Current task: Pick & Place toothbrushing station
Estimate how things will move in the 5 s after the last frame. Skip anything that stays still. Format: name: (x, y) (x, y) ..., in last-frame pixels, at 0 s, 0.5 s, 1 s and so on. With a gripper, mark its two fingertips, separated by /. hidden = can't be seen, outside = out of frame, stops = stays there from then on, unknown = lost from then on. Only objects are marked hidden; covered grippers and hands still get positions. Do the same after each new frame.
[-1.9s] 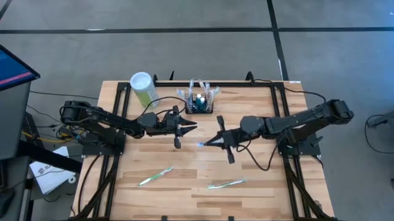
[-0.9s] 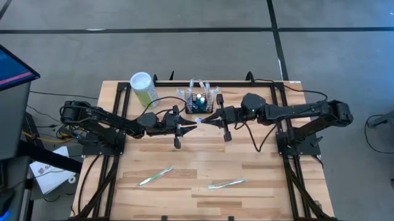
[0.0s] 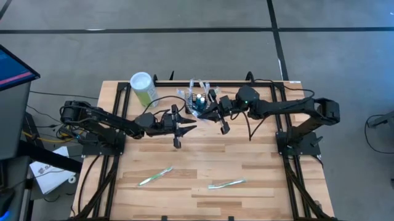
blue toothbrush: (199, 117) (198, 118) (198, 117) (198, 117) (198, 117) (198, 116) (191, 107) (188, 98) (189, 95) stops
robot's left gripper: (196, 121)/(197, 125) (195, 119)/(196, 123) (196, 115)/(197, 121) (199, 111)/(200, 120) (201, 113)/(202, 119) (201, 115)/(201, 116) (193, 106)/(193, 106) (190, 95)/(190, 96) (187, 89)/(188, 90) (190, 91)/(190, 91) (192, 92)/(192, 92)
robot's right gripper: (198, 116)/(198, 116) (198, 117)/(198, 117) (197, 116)/(197, 116) (197, 116)/(197, 116) (197, 116)/(197, 116) (197, 115)/(197, 115) (197, 114)/(197, 114) (197, 125)/(197, 125) (197, 131)/(197, 131) stops

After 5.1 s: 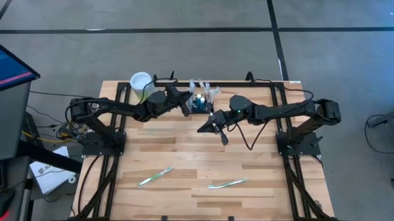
blue toothbrush: (191, 95) (191, 96) (190, 97) (190, 98) (190, 99) (190, 100) (190, 101) (188, 101) stops
robot's left gripper: (192, 92)/(192, 92) (191, 93)/(191, 94) (190, 95)/(191, 95) (191, 98)/(191, 98) (191, 99)/(192, 100) (192, 100)/(193, 101) (191, 99)/(194, 103) (191, 102)/(195, 107) (186, 106)/(190, 111) (185, 127)/(187, 132) (179, 152)/(180, 157)

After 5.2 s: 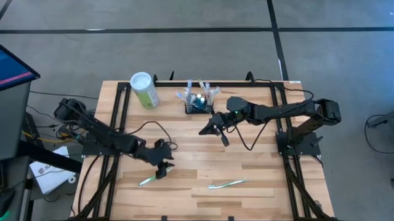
green and white toothbrush: (156, 176) (156, 176) (156, 176) (157, 175) (158, 175) (163, 161) (168, 150) (173, 144) (181, 138) (188, 131) (191, 129)
robot's left gripper: (174, 159)/(175, 164) (165, 166)/(166, 172) (163, 168)/(164, 173) (163, 168)/(164, 172) (164, 170)/(164, 170) (169, 158)/(169, 158) (171, 144)/(171, 144) (176, 139)/(176, 139) (185, 131)/(185, 131) (191, 127)/(191, 127) (191, 126)/(191, 126)
robot's right gripper: (200, 134)/(200, 134) (200, 134)/(200, 134) (200, 134)/(200, 134) (199, 134)/(199, 134) (200, 134)/(200, 134) (200, 134)/(200, 134) (200, 134)/(200, 134) (199, 134)/(199, 134) (198, 132)/(198, 132) (198, 132)/(197, 130) (198, 131)/(195, 124)

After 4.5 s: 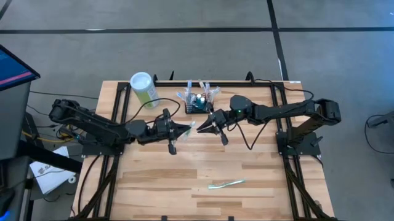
green and white toothbrush: (188, 131) (191, 129) (194, 127) (197, 127) (199, 126) (201, 126) (201, 122) (203, 111) (209, 102) (217, 98) (214, 98)
robot's left gripper: (191, 127)/(191, 127) (191, 126)/(191, 126) (196, 123)/(196, 123) (196, 123)/(196, 123) (200, 122)/(200, 122) (200, 122)/(200, 122) (196, 118)/(196, 120) (188, 119)/(188, 121) stops
robot's right gripper: (198, 132)/(197, 130) (198, 131)/(195, 124) (197, 131)/(195, 125) (196, 128)/(195, 122) (196, 128)/(195, 124) (196, 127)/(195, 126) (196, 122)/(196, 121) (198, 109)/(198, 108) (202, 102)/(202, 102) (220, 96)/(220, 96) (211, 95)/(211, 94)

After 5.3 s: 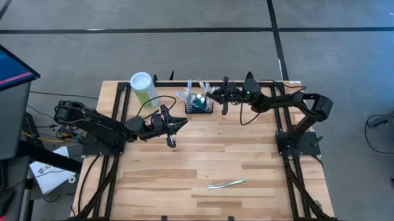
robot's right gripper: (206, 94)/(206, 93) (207, 92)/(207, 92) (206, 93)/(206, 93) (205, 96)/(205, 95) (205, 97)/(205, 97) (204, 100)/(205, 99) (204, 101)/(204, 100) (203, 104)/(203, 102) (203, 105)/(203, 102) (205, 103)/(206, 101) (206, 102)/(207, 97)

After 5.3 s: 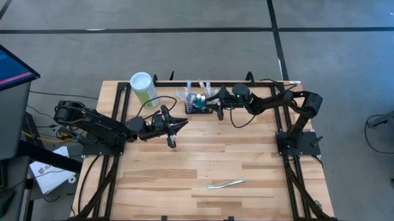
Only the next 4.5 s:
robot's right gripper: (205, 105)/(206, 100) (204, 105)/(205, 100) (205, 104)/(206, 98) (207, 102)/(208, 95) (215, 109)/(215, 102) (225, 146)/(222, 142) (231, 166)/(228, 162) (232, 180)/(229, 176) (225, 187)/(223, 182) (222, 190)/(220, 185)

